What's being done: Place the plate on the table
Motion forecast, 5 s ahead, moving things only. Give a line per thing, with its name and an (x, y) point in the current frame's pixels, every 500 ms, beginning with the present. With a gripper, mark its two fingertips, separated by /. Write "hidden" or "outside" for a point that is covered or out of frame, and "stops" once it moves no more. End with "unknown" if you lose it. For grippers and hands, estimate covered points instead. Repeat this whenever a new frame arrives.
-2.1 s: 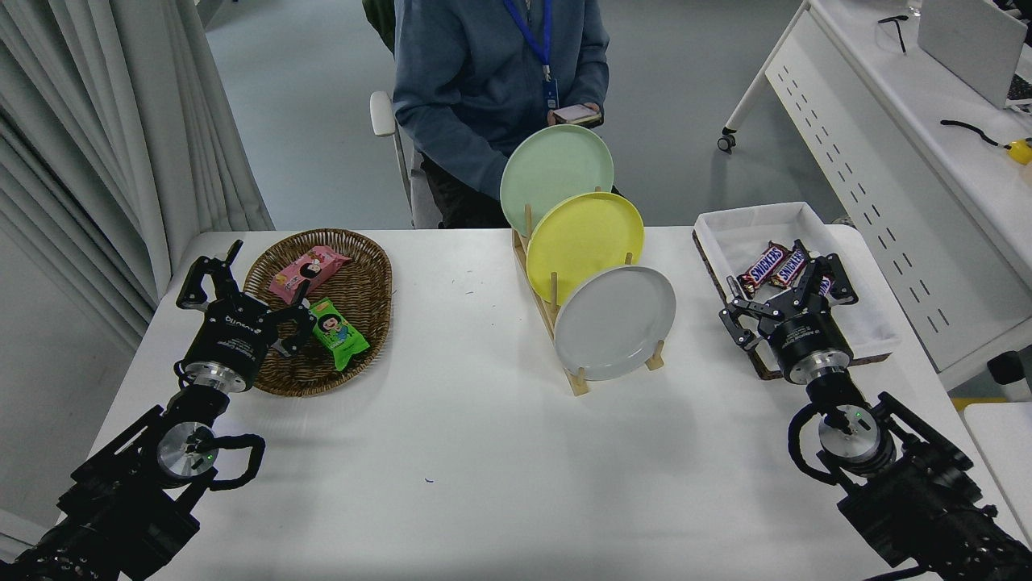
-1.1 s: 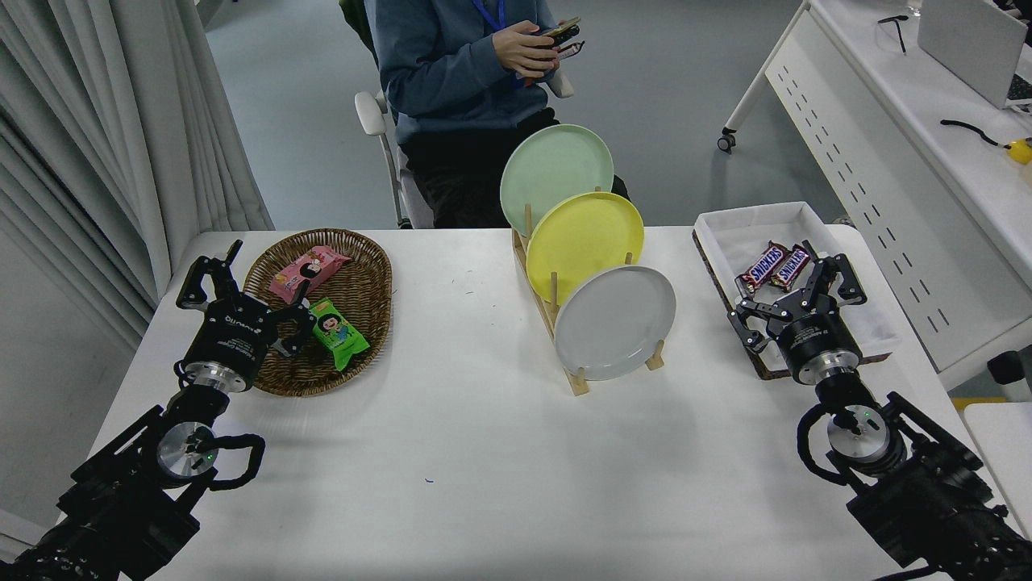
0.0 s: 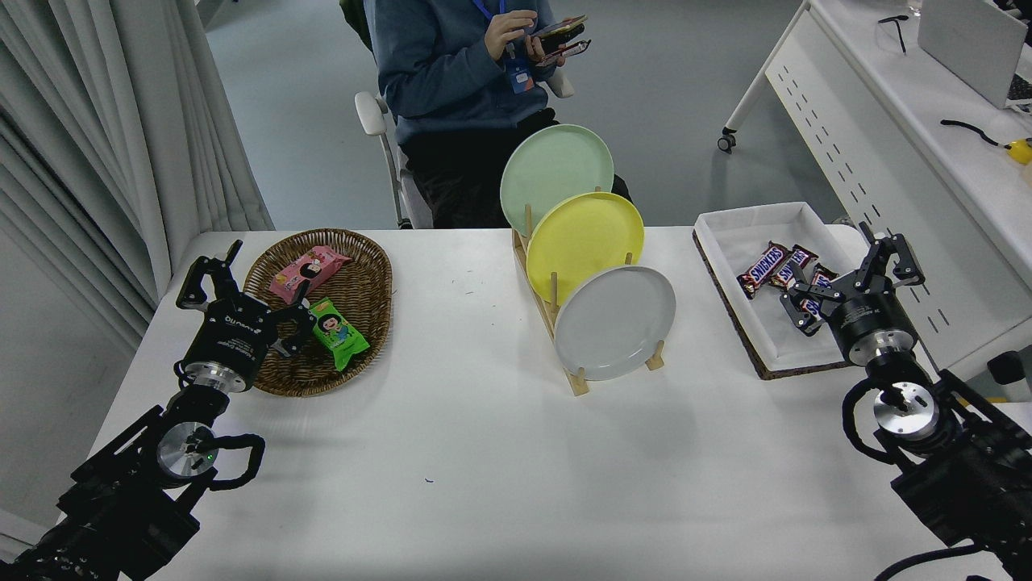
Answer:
robot's right gripper: (870, 227)/(804, 262) (845, 192)/(789, 239) (789, 200)/(758, 260) (773, 221)/(745, 284) (767, 186)/(744, 254) (691, 208)/(680, 277) (635, 213)/(637, 281) (614, 217)/(622, 282) (615, 217)/(618, 282) (619, 219)/(619, 269) (622, 226)/(620, 270)

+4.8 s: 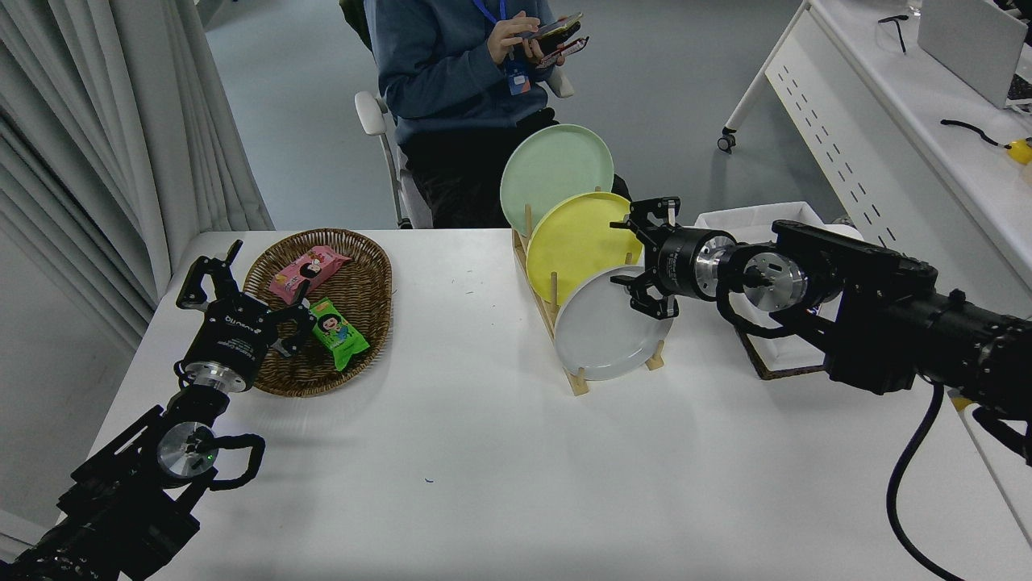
robot's right gripper: (621, 221)/(620, 269) (626, 230)/(623, 272) (632, 235)/(629, 268) (640, 232)/(637, 265) (641, 235)/(638, 266) (632, 241)/(630, 264) (630, 245)/(628, 267) (630, 246)/(628, 264) (630, 252)/(629, 266) stops

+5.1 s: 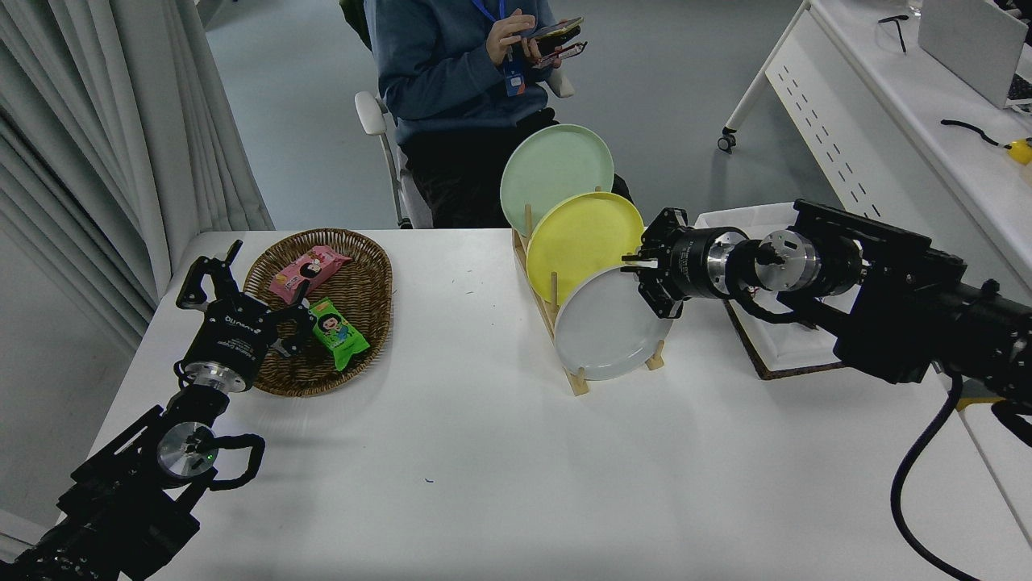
grey plate: (614, 323) (614, 323) (613, 323) (618, 317) (614, 270) (586, 233) (526, 281) (520, 353) (477, 441) (471, 485) (482, 495)
robot's right gripper: (632, 254)/(631, 262) (631, 257)/(631, 262) (631, 260)/(631, 261) (635, 252)/(635, 252) (634, 196)/(634, 196) (615, 156)/(615, 156) (564, 200)/(564, 200) (564, 294)/(564, 294) (526, 381)/(526, 381) (523, 428)/(523, 428) (536, 444)/(536, 444)

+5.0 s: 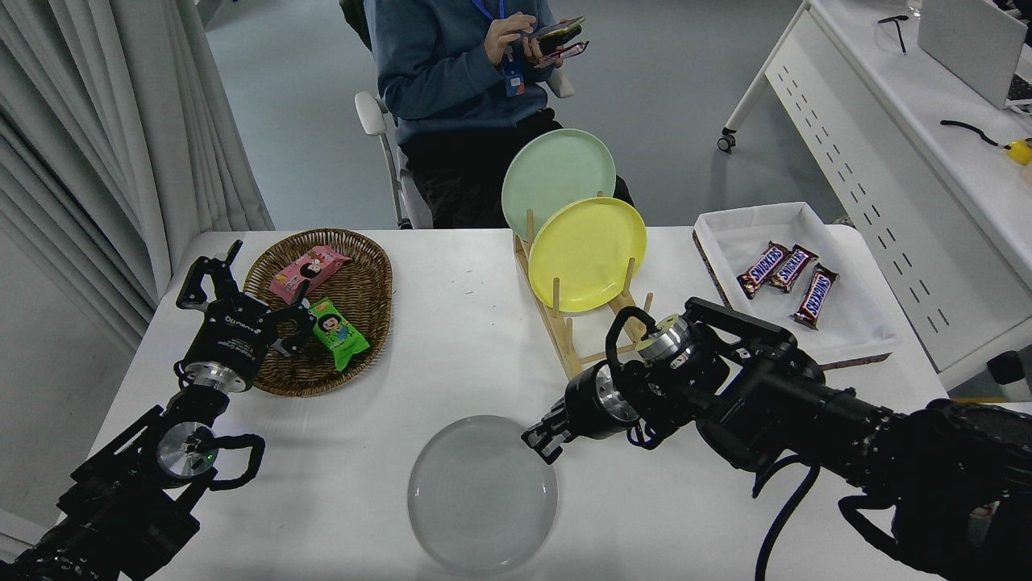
grey plate: (482, 495) (481, 490) (482, 494) (495, 489) stops
robot's right gripper: (536, 444)/(536, 444) (537, 442)/(537, 442) (539, 447)/(539, 447) (551, 445)/(551, 445) (573, 425)/(540, 454) (567, 405)/(528, 443) (538, 298)/(511, 356) (583, 192)/(548, 251) (704, 140)/(652, 194) (788, 193)/(727, 235) (821, 229)/(758, 265)

